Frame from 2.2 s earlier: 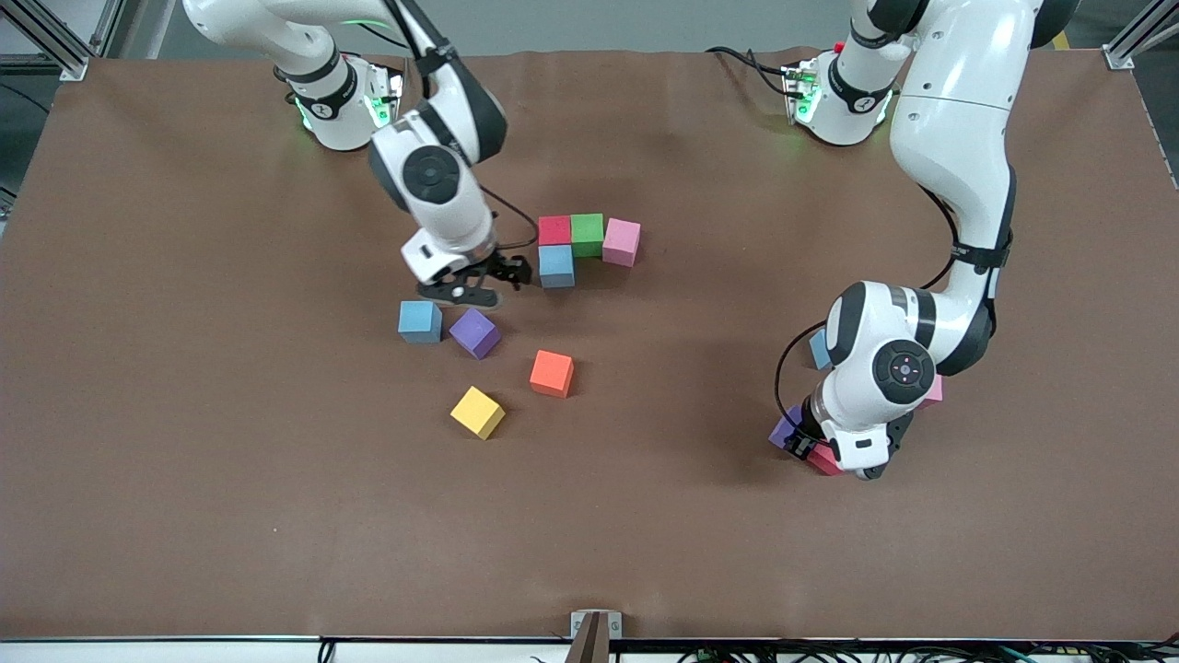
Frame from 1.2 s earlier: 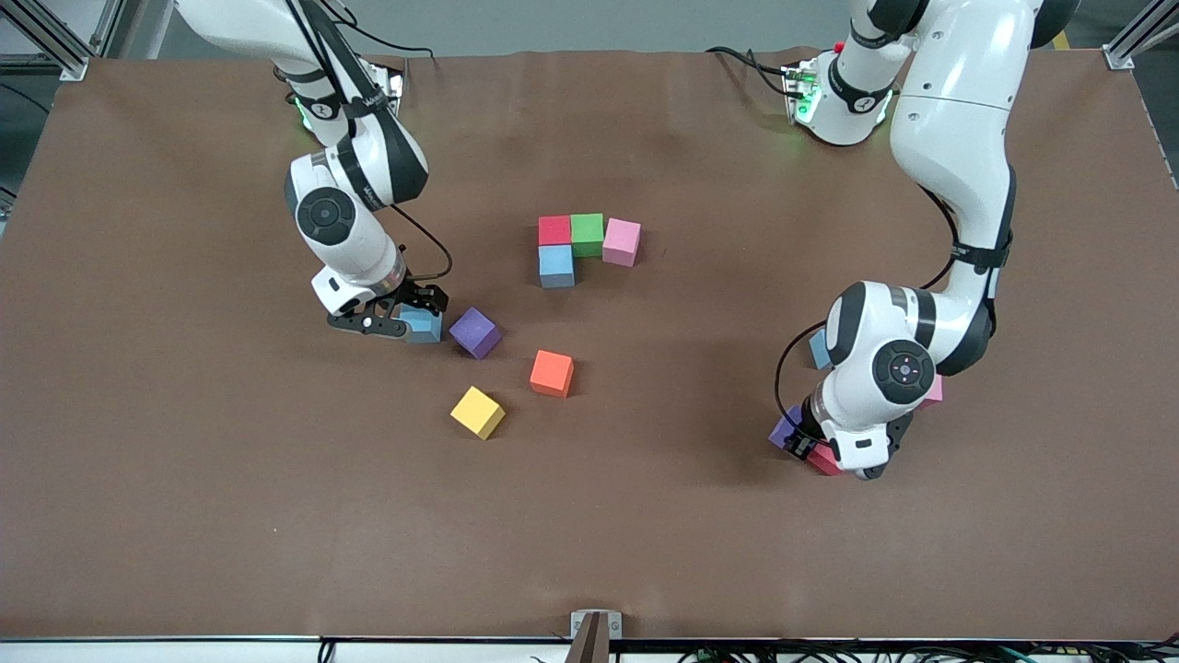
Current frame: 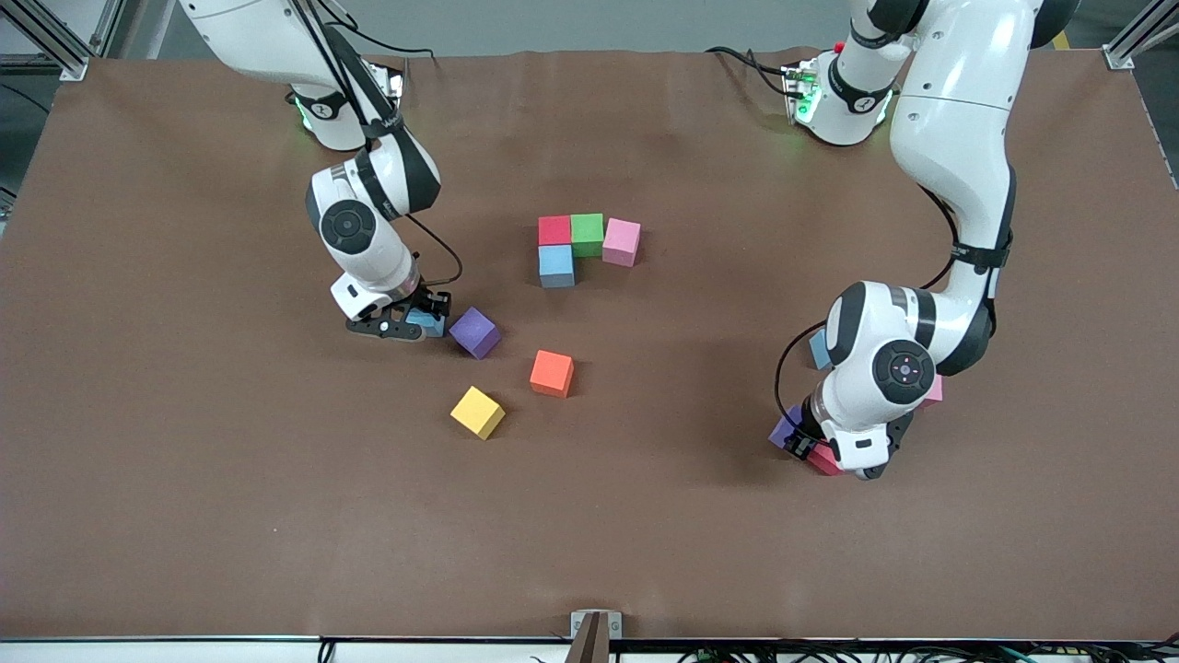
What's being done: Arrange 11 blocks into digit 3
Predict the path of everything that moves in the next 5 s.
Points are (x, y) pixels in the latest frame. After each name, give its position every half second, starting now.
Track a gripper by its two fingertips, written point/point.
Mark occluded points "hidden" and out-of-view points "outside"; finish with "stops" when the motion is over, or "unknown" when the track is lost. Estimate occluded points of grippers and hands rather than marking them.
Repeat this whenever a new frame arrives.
blue cube: (426, 320) (468, 302) (540, 288) (550, 294) (554, 296) stops
purple cube: (794, 429) (794, 429) (794, 429) (794, 429) (780, 426) (768, 413) (763, 402) (759, 397) (744, 388) (728, 375) (713, 362)
robot's left gripper: (791, 443)/(804, 420) (790, 443)/(804, 420) (790, 443)/(804, 419) (790, 442)/(804, 419) (777, 439)/(790, 415) (763, 426)/(775, 401) (760, 416)/(772, 390) (756, 413)/(769, 387) (741, 403)/(751, 376) (728, 384)/(730, 356) (710, 372)/(710, 345)
robot's right gripper: (410, 312)/(437, 315) (448, 292)/(477, 293) (521, 281)/(550, 281) (535, 298)/(564, 297) stops

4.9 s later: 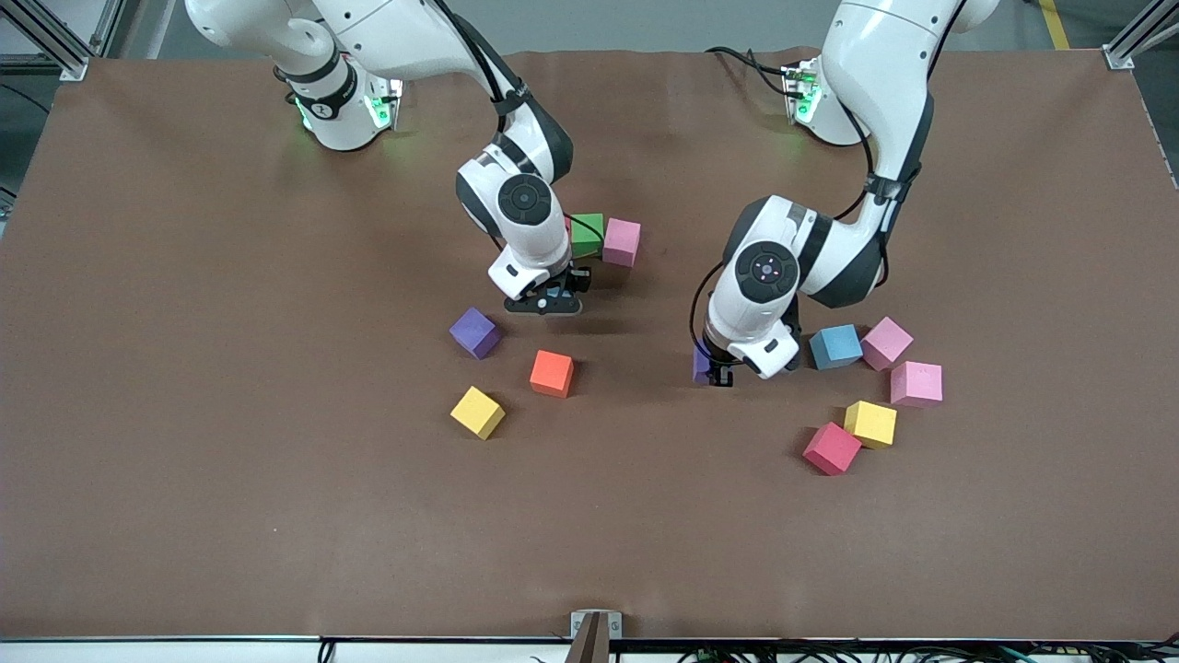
purple cube: (713, 363) (710, 358) (709, 357) (709, 357) (706, 355) (688, 346) stops
robot's left gripper: (712, 374)/(712, 347) (709, 367)/(709, 340) (708, 366)/(708, 339) (707, 366)/(707, 339) (706, 366)/(706, 339) (684, 354)/(684, 328) stops

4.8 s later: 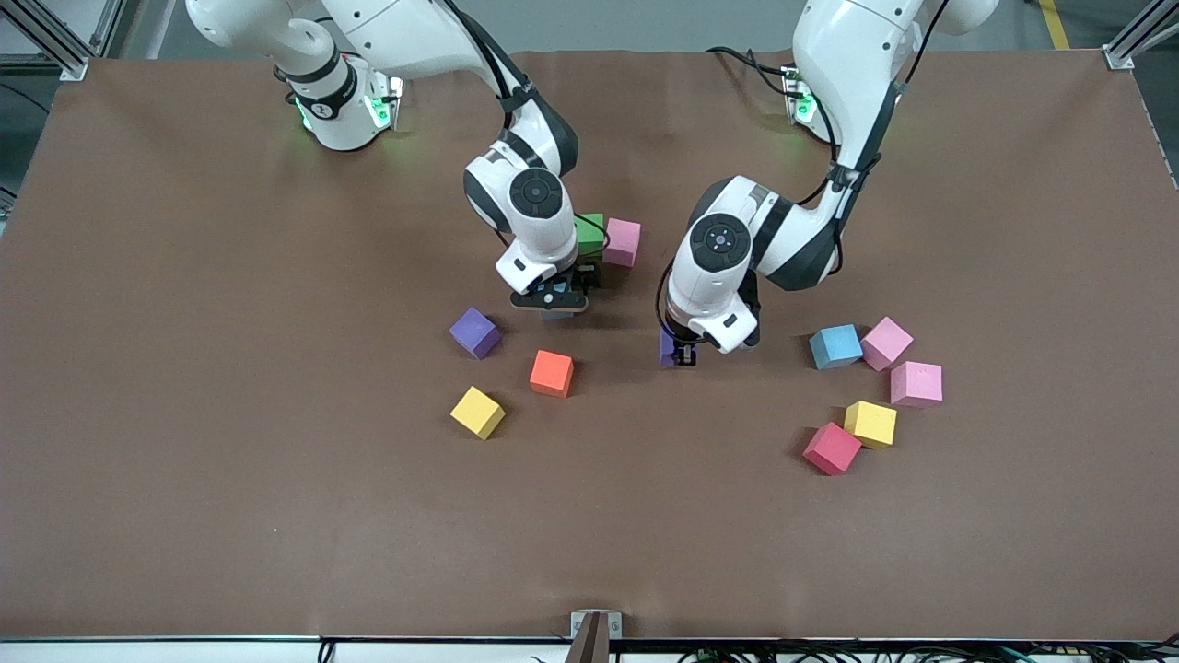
purple cube: (680, 344) (680, 344) (655, 336) (629, 326) (609, 317) (596, 309) (591, 305) stops
robot's left gripper: (677, 356)/(677, 330) (677, 357)/(677, 330) (663, 350)/(663, 324) (625, 336)/(624, 311) (605, 327)/(604, 303) (594, 317)/(594, 293) (590, 312)/(590, 289) (588, 310)/(588, 286) (587, 310)/(587, 286) (585, 314)/(585, 274) (585, 310)/(586, 267)
robot's right gripper: (538, 288)/(584, 289) (533, 284)/(580, 283) (501, 289)/(551, 292) (416, 318)/(466, 332) (397, 328)/(446, 345) (419, 331)/(467, 350) (449, 339)/(494, 361) (481, 362)/(527, 383) (500, 364)/(547, 381) (508, 371)/(556, 387) (516, 368)/(564, 383)

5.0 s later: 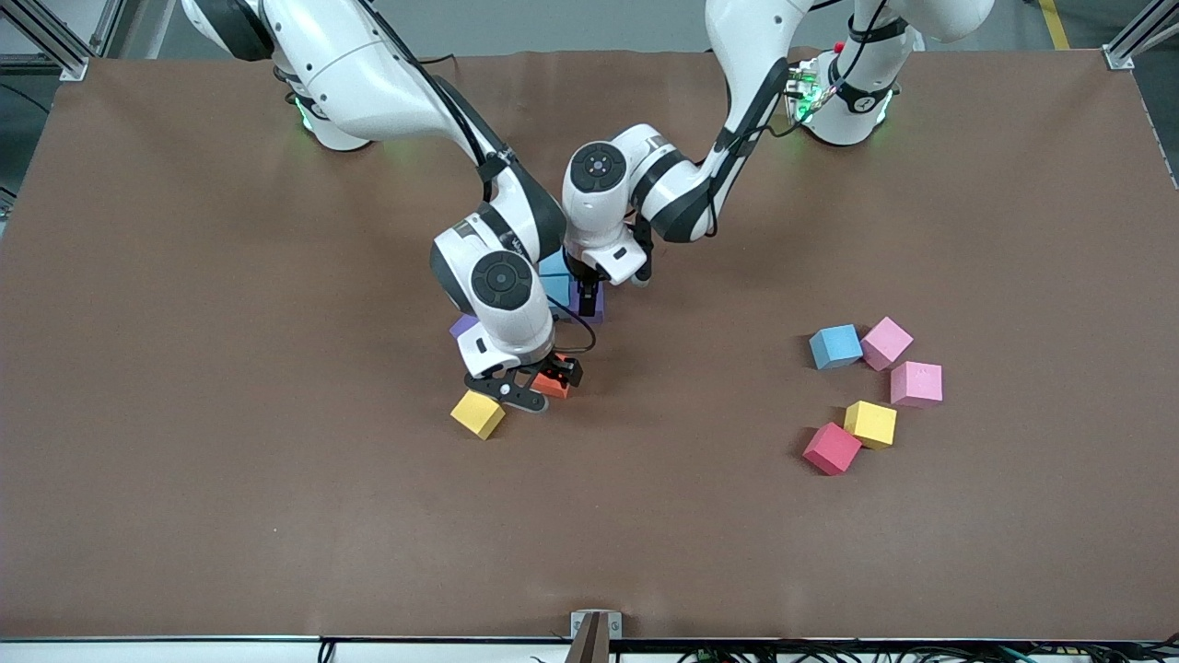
orange cube: (551, 374) (551, 374) (551, 374) (551, 374) (551, 376) (551, 376) (555, 367) (560, 352) (560, 339) stops
red cube: (831, 449) (831, 449) (831, 449) (831, 449) (831, 449) (829, 448) (829, 448) (829, 448) (831, 444) (820, 440) (768, 417)
robot's left gripper: (585, 310)/(586, 267) (637, 309)/(645, 264) (742, 362)/(754, 314) (816, 436)/(827, 387) (838, 456)/(858, 411) (827, 469)/(846, 423) (827, 467)/(848, 422) (827, 464)/(849, 421) (825, 461)/(845, 422) (825, 456)/(839, 429) (766, 437)/(768, 407)
robot's right gripper: (516, 368)/(564, 383) (529, 363)/(576, 377) (529, 365)/(575, 378) (531, 368)/(569, 379) (535, 372)/(567, 381) (539, 374)/(564, 381) (539, 371)/(566, 376) (543, 353)/(570, 356) (542, 344)/(569, 345) (543, 341)/(570, 340) (545, 334)/(571, 332)

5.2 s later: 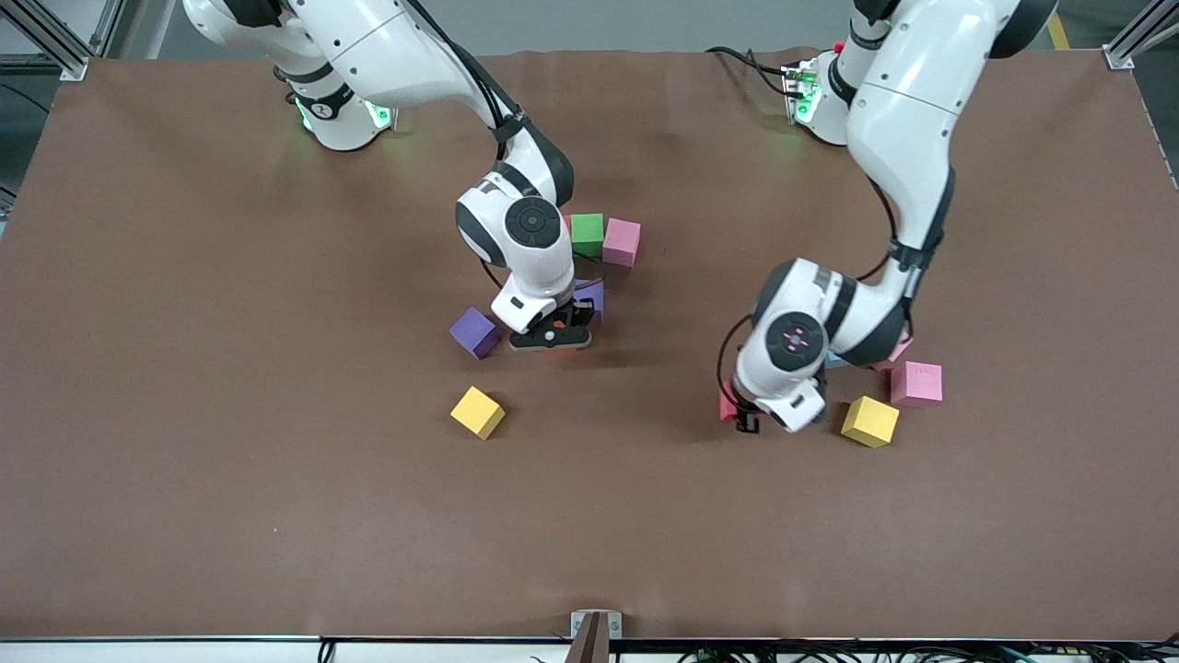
red cube: (739, 403) (678, 354) (646, 322) (637, 317) (625, 313) stops
robot's left gripper: (737, 415)/(738, 385) (675, 362)/(675, 332) (641, 328)/(641, 300) (633, 325)/(634, 298) (622, 322)/(623, 295) (619, 323)/(619, 296) (617, 322)/(618, 295) (615, 332)/(616, 288) (624, 317)/(628, 273) (661, 344)/(667, 298) (745, 381)/(754, 332)

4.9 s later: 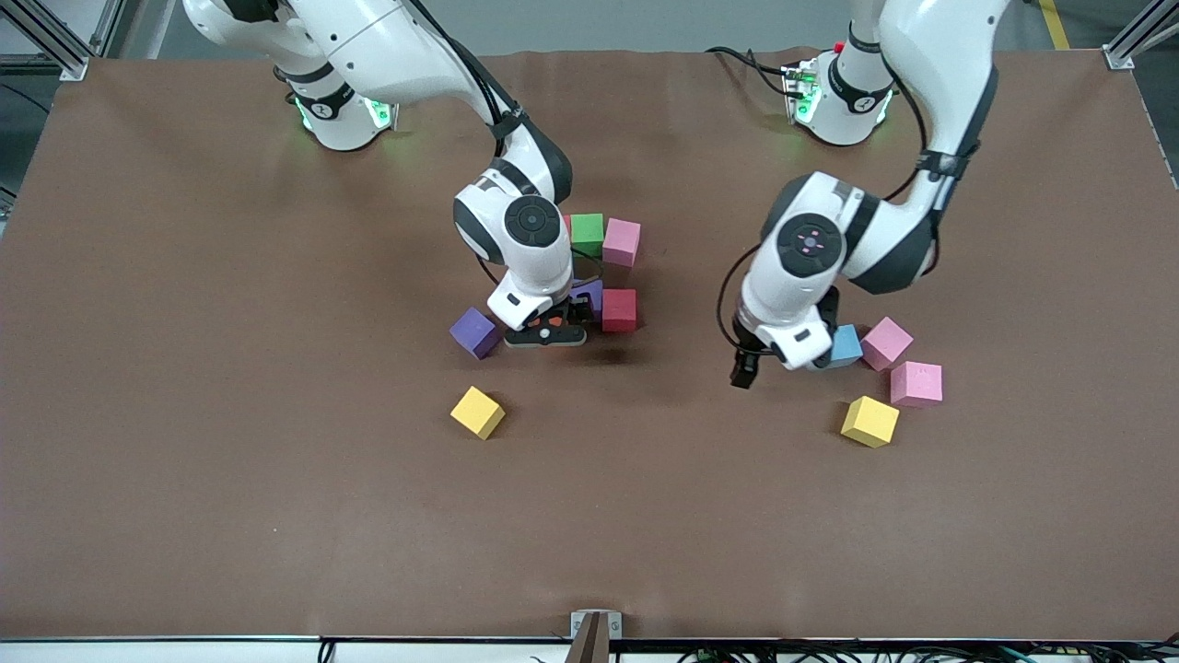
robot's left gripper: (736, 377)/(745, 328) (810, 418)/(817, 366) (850, 434)/(862, 385) (871, 454)/(884, 405) (886, 458)/(897, 409) (870, 449)/(882, 402) (866, 446)/(876, 406) (867, 441)/(874, 414) (872, 443)/(879, 416) (880, 451)/(887, 423) (882, 454)/(888, 425)
robot's right gripper: (527, 326)/(575, 324) (529, 327)/(578, 325) (507, 322)/(559, 324) (451, 329)/(504, 338) (439, 317)/(487, 333) (427, 314)/(472, 335) (438, 313)/(477, 338) (448, 314)/(485, 337) (451, 317)/(487, 339) (459, 323)/(483, 338) (463, 331)/(488, 341)

